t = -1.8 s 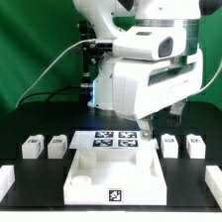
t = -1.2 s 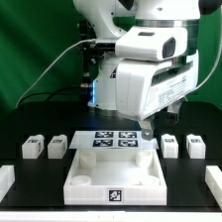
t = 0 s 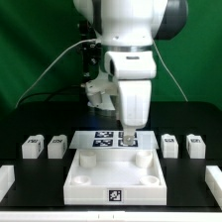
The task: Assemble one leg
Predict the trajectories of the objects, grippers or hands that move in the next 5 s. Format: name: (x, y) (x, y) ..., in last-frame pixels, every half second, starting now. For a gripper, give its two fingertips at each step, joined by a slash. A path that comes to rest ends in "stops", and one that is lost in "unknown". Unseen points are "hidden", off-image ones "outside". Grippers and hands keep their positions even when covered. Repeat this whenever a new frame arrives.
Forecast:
white square tabletop: (115, 177) (115, 177) (115, 177) (118, 178) (119, 178) (154, 186) (167, 191) stops
robot gripper: (129, 144)/(128, 131) (116, 163)/(115, 149) (112, 162)/(112, 157) (112, 161)/(111, 158) (112, 161)/(111, 158) (140, 168)/(139, 166) (153, 174)/(152, 171) (156, 180)/(153, 169) (157, 183)/(151, 166) (157, 179)/(152, 161) (176, 157)/(196, 140)

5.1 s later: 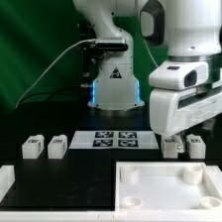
white table leg with tags: (196, 146) (196, 146) (196, 146) (196, 146) (196, 146) (196, 146) (196, 146) (198, 146) (198, 146) (199, 127) (200, 115)
robot gripper: (181, 152)/(207, 135) (191, 148)/(220, 143) (182, 149)/(216, 146) (182, 149)/(215, 147) (182, 149)/(215, 148) (182, 151)/(214, 150) (181, 152)/(213, 152) (191, 153)/(207, 152) (191, 152)/(208, 151) (191, 124)/(211, 121) (190, 103)/(214, 99)

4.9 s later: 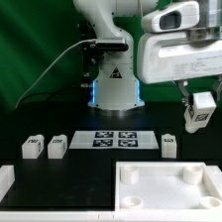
white table leg with tags: (200, 111) (201, 129) (206, 128) (214, 152) (214, 167) (212, 176) (212, 180) stops
robot gripper: (190, 101)/(214, 97) (187, 110)/(213, 106) (191, 106)/(220, 104) (201, 128)/(220, 126) (201, 144)/(220, 141) (198, 155)/(220, 152) (199, 159)/(220, 157) (188, 162)/(220, 160) (186, 163)/(220, 160) (186, 159)/(220, 156) (183, 163)/(220, 159)

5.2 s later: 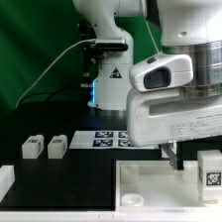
robot gripper: (181, 168)/(220, 163) (189, 173)/(220, 168) (198, 172)/(220, 170) (192, 168)/(219, 174) (196, 166)/(217, 177) (205, 166)/(216, 182) (191, 165)/(220, 179) (188, 169)/(220, 170) (196, 168)/(220, 171) (205, 166)/(220, 175) (204, 165)/(220, 176)

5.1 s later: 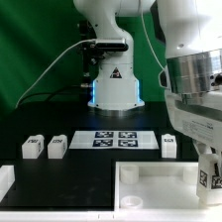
robot gripper: (204, 165)/(220, 177) (190, 165)/(220, 175) (193, 167)/(220, 173) (197, 169)/(220, 171) (198, 167)/(220, 177) (198, 165)/(220, 182) (192, 165)/(220, 180) (191, 170)/(220, 175) (197, 171)/(220, 174) (200, 169)/(220, 179) (206, 167)/(218, 186)

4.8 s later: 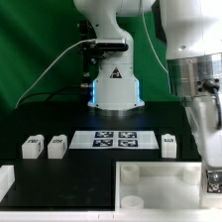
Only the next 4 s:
robot gripper: (207, 168)/(216, 184) (204, 166)/(220, 188) (194, 168)/(220, 185) (190, 171)/(220, 178) (195, 172)/(220, 177) (202, 171)/(215, 182) (206, 167)/(213, 184) (206, 159)/(215, 180) (205, 153)/(216, 177)

